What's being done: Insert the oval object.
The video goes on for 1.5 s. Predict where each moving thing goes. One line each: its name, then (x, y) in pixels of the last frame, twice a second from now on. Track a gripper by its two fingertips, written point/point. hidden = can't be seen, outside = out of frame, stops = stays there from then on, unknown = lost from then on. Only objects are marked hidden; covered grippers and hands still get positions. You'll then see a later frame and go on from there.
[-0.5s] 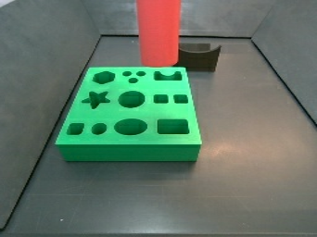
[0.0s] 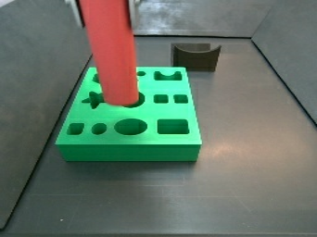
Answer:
red oval peg: (111, 45) (118, 72) (121, 88) (120, 96)
robot gripper: (82, 27)/(134, 29) (91, 60)/(140, 62) (97, 79)/(143, 82) (99, 88)/(142, 94)

